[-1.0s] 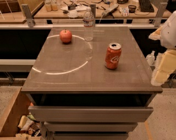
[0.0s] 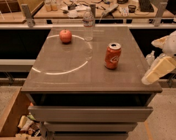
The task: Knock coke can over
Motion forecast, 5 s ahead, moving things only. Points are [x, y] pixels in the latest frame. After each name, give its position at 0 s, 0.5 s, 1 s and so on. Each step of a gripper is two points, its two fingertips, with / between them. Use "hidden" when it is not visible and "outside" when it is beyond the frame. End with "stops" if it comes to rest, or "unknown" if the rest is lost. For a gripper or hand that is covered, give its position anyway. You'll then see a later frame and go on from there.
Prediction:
red coke can: [113, 56] [113, 56] [113, 56] [113, 56] [113, 56] [113, 56] [111, 53] [107, 48] [100, 43] [99, 43] [99, 47]
robot gripper: [144, 82]/[152, 43] [135, 79]/[149, 45] [127, 73]/[146, 40] [119, 71]/[141, 42] [112, 70]/[135, 44] [105, 68]/[128, 46] [102, 60]/[118, 44] [99, 54]/[108, 39] [96, 52]/[97, 33] [97, 53]/[95, 33] [99, 57]/[93, 38]

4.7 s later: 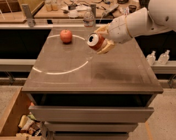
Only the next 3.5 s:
red coke can: [98, 43] [99, 49] [99, 55] [99, 60] [97, 62] [93, 61] [90, 61] [88, 61]
robot gripper: [97, 53]/[94, 33] [99, 59]/[92, 41] [101, 64]/[91, 49] [103, 68]/[90, 56] [101, 69]/[87, 58] [108, 70]/[83, 48] [111, 68]/[87, 34] [112, 66]/[92, 23]

